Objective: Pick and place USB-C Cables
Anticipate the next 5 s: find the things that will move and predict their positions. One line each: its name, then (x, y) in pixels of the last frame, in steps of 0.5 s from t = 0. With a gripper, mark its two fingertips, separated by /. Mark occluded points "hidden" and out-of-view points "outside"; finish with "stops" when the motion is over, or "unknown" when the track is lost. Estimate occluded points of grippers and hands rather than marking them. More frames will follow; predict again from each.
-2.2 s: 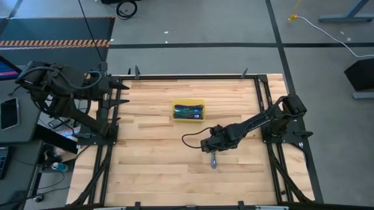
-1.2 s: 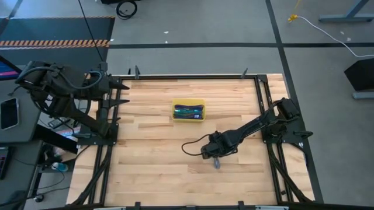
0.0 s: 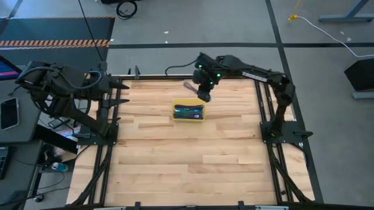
gray bundled cable: (196, 92) (192, 107) (189, 109) stops
robot's right gripper: (198, 94)/(198, 94) (194, 114)/(194, 113) (188, 112)/(188, 112) (184, 109)/(184, 108) (189, 114)/(189, 113) (189, 110)/(189, 109) (189, 110)/(189, 109) (189, 111)/(189, 107) (183, 102)/(183, 98) (192, 103)/(191, 99) (193, 105)/(193, 102)

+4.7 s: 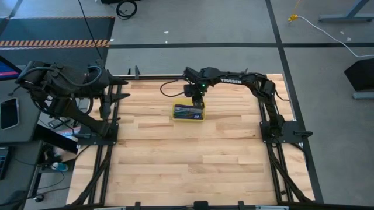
gray bundled cable: (189, 110) (189, 111) (188, 117) (188, 127) (188, 127) stops
yellow plastic container: (189, 110) (189, 111) (188, 117) (188, 127) (188, 127) (188, 127) (189, 128) stops
robot's left gripper: (128, 83)/(130, 95) (128, 83)/(130, 95) (128, 83)/(130, 94) (128, 83)/(130, 95) (128, 83)/(130, 95) (128, 83)/(130, 95) (128, 83)/(130, 95) (128, 83)/(130, 95) (128, 84)/(130, 95) (122, 84)/(123, 96) (102, 93)/(99, 105)
robot's right gripper: (192, 104)/(192, 100) (193, 104)/(193, 104) (192, 109)/(192, 109) (191, 118)/(191, 118) (192, 118)/(192, 118) (193, 119)/(193, 119) (196, 120)/(196, 120) (195, 121)/(195, 119) (188, 108)/(188, 105) (211, 69)/(211, 64) (261, 60)/(262, 55)

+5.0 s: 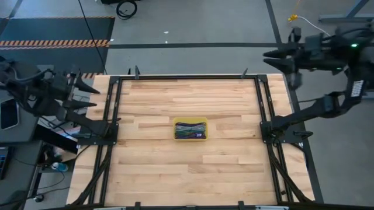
robot's left gripper: (102, 93)/(99, 105) (112, 96)/(109, 107) (112, 97)/(108, 108) (119, 106)/(119, 106) (117, 94)/(117, 95) (118, 119)/(117, 120) (115, 120)/(114, 121) (123, 124)/(123, 125) (125, 122)/(125, 123) (139, 134)/(139, 134) (144, 129)/(144, 129)
robot's right gripper: (261, 60)/(262, 55) (259, 60)/(259, 55) (259, 61)/(259, 60) (260, 61)/(260, 61) (262, 51)/(262, 51) (277, 65)/(278, 64) (261, 82)/(261, 81) (247, 98)/(247, 97) (248, 98)/(248, 97) (248, 100)/(248, 99) (246, 103)/(246, 103)

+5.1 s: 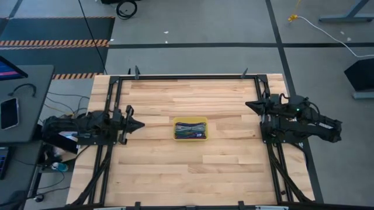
robot's right gripper: (245, 103)/(246, 103) (237, 107)/(237, 107) (234, 113)/(234, 113) (233, 117)/(233, 117) stops

